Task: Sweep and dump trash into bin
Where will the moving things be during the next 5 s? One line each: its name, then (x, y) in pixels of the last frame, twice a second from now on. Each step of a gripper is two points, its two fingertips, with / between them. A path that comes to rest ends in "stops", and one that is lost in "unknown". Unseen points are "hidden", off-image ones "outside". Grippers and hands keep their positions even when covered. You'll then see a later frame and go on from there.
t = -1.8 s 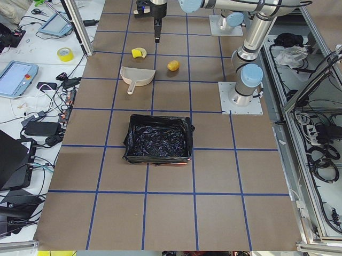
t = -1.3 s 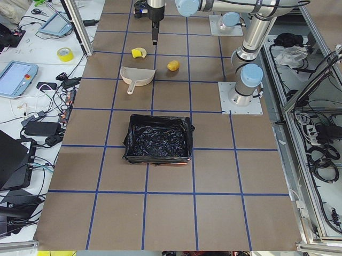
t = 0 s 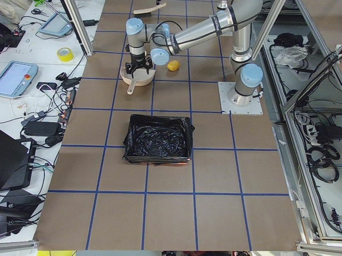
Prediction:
beige hand brush with black bristles: (147, 12) (147, 12) (147, 12) (147, 12) (147, 13) (147, 10) (148, 11) (149, 17) (148, 29) (148, 39) (148, 44)
robot's left gripper: (133, 78)/(147, 74) (129, 82)/(143, 83) (126, 84)/(139, 86) (125, 86)/(139, 88) (128, 88)/(135, 89) stops
robot's right gripper: (157, 6)/(153, 0) (159, 10)/(155, 5) (161, 12)/(157, 7) (161, 11)/(158, 8) (160, 11)/(158, 9) (160, 8)/(159, 6) (161, 8)/(160, 6) (163, 17)/(164, 15) (163, 33)/(163, 31) (162, 43)/(163, 41) (163, 48)/(163, 47)

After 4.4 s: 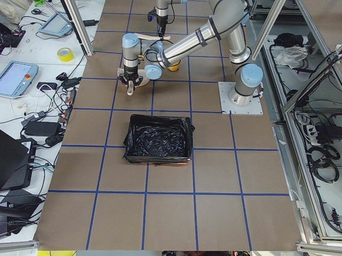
beige dustpan: (135, 77) (134, 77) (134, 77) (134, 77) (134, 77) (134, 77) (137, 77) (140, 78) (155, 79) (168, 80) (170, 80)
beige hand brush with black bristles: (148, 39) (148, 43) (147, 49) (145, 55) (146, 57) (148, 59) (155, 52) (165, 42) (176, 44) (183, 51) (181, 58)
robot's left gripper: (129, 89)/(134, 90) (129, 89)/(134, 89) (129, 89)/(134, 89) (129, 88)/(134, 89) (129, 89)/(134, 89) (129, 88)/(134, 89) (128, 88)/(133, 89) (130, 89)/(136, 90) (151, 90)/(156, 91) (165, 92)/(170, 93) (166, 91)/(171, 91)
robot's right gripper: (162, 42)/(163, 40) (163, 48)/(164, 46) (161, 53)/(161, 51) (157, 61)/(158, 59) (158, 67)/(159, 66) (161, 70)/(162, 68) (162, 61)/(164, 59) (177, 47)/(178, 45) (193, 47)/(194, 45) (198, 53)/(198, 51) (194, 61)/(195, 59)

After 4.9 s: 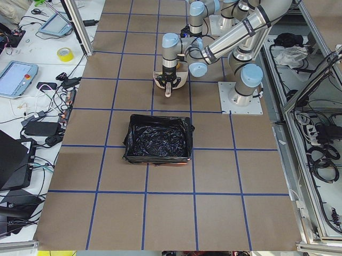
beige dustpan: (170, 80) (169, 80) (168, 79) (167, 79) stops
beige hand brush with black bristles: (182, 57) (177, 61) (175, 63) (174, 65) (174, 65) (174, 63) (174, 62) (174, 61) (170, 65) (167, 69) (167, 69)
orange-yellow toy potato: (173, 66) (167, 67) (164, 68) (163, 69) hidden hidden hidden hidden hidden (161, 74) (160, 74)
robot's right gripper: (195, 59)/(196, 57) (190, 65)/(191, 63) (190, 71)/(191, 69) (190, 71)/(191, 69) (190, 70)/(191, 68) (190, 69)/(191, 67) (190, 67)/(191, 65) (190, 66)/(190, 63) (189, 66)/(190, 64) (184, 73)/(185, 70) (183, 75)/(184, 72)

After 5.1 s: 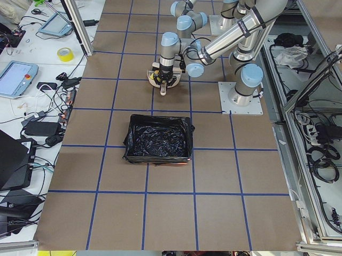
beige dustpan: (164, 79) (160, 76) (156, 73) (162, 88) (170, 109) (178, 129) (166, 127) (154, 125) (139, 118) (112, 91) (107, 78)
beige hand brush with black bristles: (167, 69) (166, 55) (165, 40) (159, 28) (152, 16) (145, 4) (146, 5) (146, 7) stops
yellow and green sponge: (157, 76) (152, 74) (147, 72) (151, 88) (158, 108) (164, 129) (155, 132) (147, 135) (140, 137) stops
pale curved croissant: hidden hidden hidden hidden hidden (173, 131) (166, 133) (160, 134) (155, 136) stops
orange-yellow toy potato: (160, 74) (156, 71) (152, 68) (156, 83) (163, 102) (169, 122) hidden hidden hidden (145, 129) (145, 129)
robot's left gripper: (161, 90)/(166, 90) (160, 89)/(165, 90) (155, 87)/(160, 87) (151, 96)/(156, 96) (164, 122)/(171, 121) (178, 148)/(185, 147) (175, 150)/(183, 149) (161, 142)/(169, 141) (123, 111)/(131, 114) (102, 93)/(109, 97) (108, 91)/(114, 92)
robot's right gripper: (184, 74)/(185, 71) (186, 65)/(187, 62) (183, 45)/(184, 42) (176, 28)/(177, 26) (165, 9)/(166, 7) (160, 5)/(161, 3) (158, 9)/(158, 7) (159, 10)/(159, 8) stops

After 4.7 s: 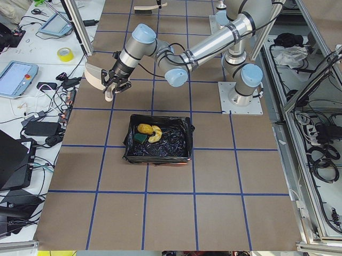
beige dustpan: (100, 78) (112, 77) (123, 76) (135, 75) stops
robot's left gripper: (104, 93)/(110, 95) (115, 89)/(121, 89) (128, 87)/(134, 88) (130, 90)/(135, 90) (130, 90)/(135, 90) (128, 90)/(134, 90) (123, 76)/(137, 78) (135, 60)/(150, 58) (157, 49)/(167, 41) (166, 40)/(167, 29) (167, 37)/(166, 26)
robot's right gripper: (160, 10)/(160, 8) (161, 10)/(161, 9) (161, 10)/(161, 9) (161, 11)/(161, 8) (160, 12)/(160, 8) (160, 11)/(160, 7) (155, 5)/(156, 0) (154, 2)/outside (160, 1)/outside outside outside

